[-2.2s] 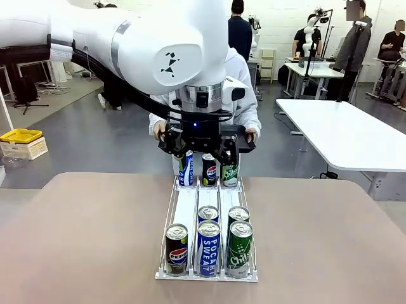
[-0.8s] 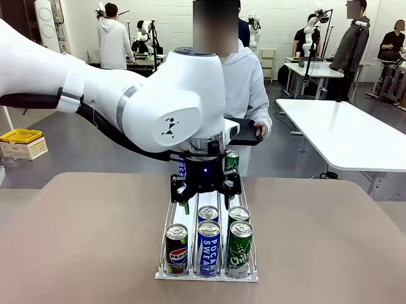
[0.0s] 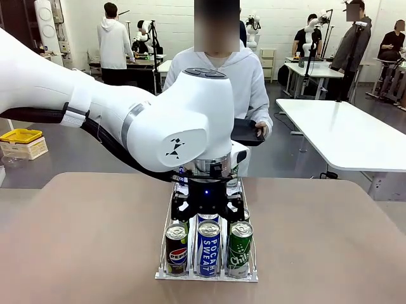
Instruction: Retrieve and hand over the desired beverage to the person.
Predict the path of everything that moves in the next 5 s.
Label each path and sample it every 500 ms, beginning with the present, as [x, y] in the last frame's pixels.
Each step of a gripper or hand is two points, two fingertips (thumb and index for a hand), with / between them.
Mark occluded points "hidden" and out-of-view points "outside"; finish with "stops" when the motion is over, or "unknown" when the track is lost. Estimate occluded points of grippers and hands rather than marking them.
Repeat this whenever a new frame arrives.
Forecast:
blue Pocari Sweat can: [208, 249] [208, 249] [208, 249] [208, 249] [208, 249] [207, 249] [202, 225] [207, 184] [212, 155] stops
blue Pocari Sweat can: [208, 232] [208, 232] [208, 232] [208, 232] [208, 232] [208, 232] [209, 246] stops
black serving tray: [214, 131] [214, 132] [214, 132] [214, 132] [214, 131] [214, 130] [213, 129] [214, 128] [213, 127] [209, 130] [207, 142]
black Pepsi can: hidden hidden hidden hidden hidden hidden hidden hidden [192, 116] [186, 118] [181, 130]
human hand on the left: outside outside outside outside outside outside [169, 120]/[166, 129] [170, 118]/[166, 127] [170, 115]/[166, 125] [162, 116]/[160, 128] [152, 127]/[151, 140]
human hand on the right: [256, 125]/[258, 136] [256, 126]/[259, 136] [256, 126]/[259, 136] [256, 126]/[259, 136] [256, 125]/[258, 135] [256, 125]/[258, 135] [258, 123]/[260, 133] [261, 121]/[262, 132] [261, 118]/[261, 131] [261, 119]/[261, 134] [262, 130]/[264, 148]
robot's left gripper: [229, 232]/[191, 231] [228, 228]/[190, 227] [228, 229]/[191, 226] [224, 231]/[195, 228] [218, 233]/[200, 231] [216, 233]/[202, 232] [220, 215]/[195, 211] [221, 158]/[193, 153] [231, 130]/[201, 127] stops

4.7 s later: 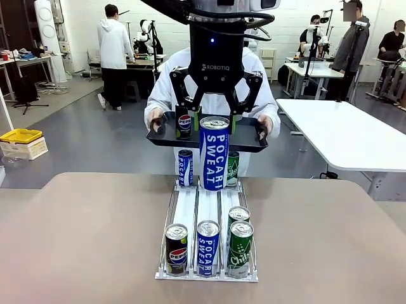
blue Pocari Sweat can: [214, 154] [214, 154] [214, 149] [213, 144] [220, 137] [223, 135] [221, 137] [218, 140] [215, 144] [214, 147] [213, 147]
black serving tray: [207, 132] [206, 149] [206, 151] stops
black Pepsi can: [183, 121] [179, 137] [178, 140] [177, 143] stops
human hand on the left: [158, 118]/[156, 130] [148, 133]/[148, 147] [147, 136]/[147, 151] [146, 138]/[146, 154] stops
human hand on the right: [261, 121]/[261, 137] [262, 137]/[266, 155] [262, 138]/[266, 157] stops
robot's left gripper: [231, 132]/[202, 129] [231, 132]/[202, 129] [231, 132]/[202, 129] [223, 131]/[199, 127] [233, 117]/[212, 116] [237, 121]/[217, 118] [228, 123]/[210, 121] [227, 127]/[208, 125] [226, 129]/[207, 127] [226, 132]/[205, 130] [231, 128]/[200, 125]

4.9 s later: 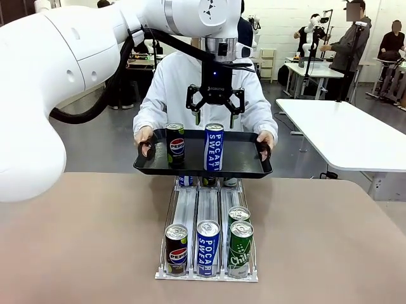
blue Pocari Sweat can: [213, 148] [214, 140] [226, 121] [252, 115] [277, 112] [298, 107] [307, 108] [332, 113] [350, 120] [353, 123] [357, 126]
black serving tray: [204, 154] [205, 147] [214, 129] [236, 125] [258, 122] [278, 118] [291, 118] [322, 125] [342, 131] [345, 134] [349, 137]
black Pepsi can: [176, 144] [177, 137] [190, 120] [219, 117] [251, 116] [283, 113] [303, 117] [333, 122] [353, 130] [357, 133] [360, 135]
human hand on the left: [145, 139]/[145, 155] [147, 133]/[147, 148] [160, 118]/[159, 131] [188, 119]/[189, 130] [224, 123]/[225, 131] [264, 124]/[262, 130] [294, 128]/[290, 133] [336, 134]/[332, 139] [358, 143]/[352, 148] [361, 146]/[357, 151] [365, 149]/[361, 154]
human hand on the right: [259, 141]/[263, 160] [259, 133]/[263, 151] [261, 116]/[265, 132] [271, 111]/[278, 123] [279, 107]/[282, 116] [283, 101]/[280, 107] [284, 102]/[279, 107] [301, 110]/[294, 114] [317, 116]/[311, 118] [321, 119]/[315, 121] [325, 121]/[318, 124]
robot's left gripper: [231, 128]/[200, 125] [234, 123]/[202, 121] [201, 66]/[166, 58] [110, 64]/[74, 61] [83, 120]/[48, 116] [86, 116]/[51, 115] [85, 116]/[50, 115] [60, 108]/[35, 111] [31, 119]/[17, 123] outside outside

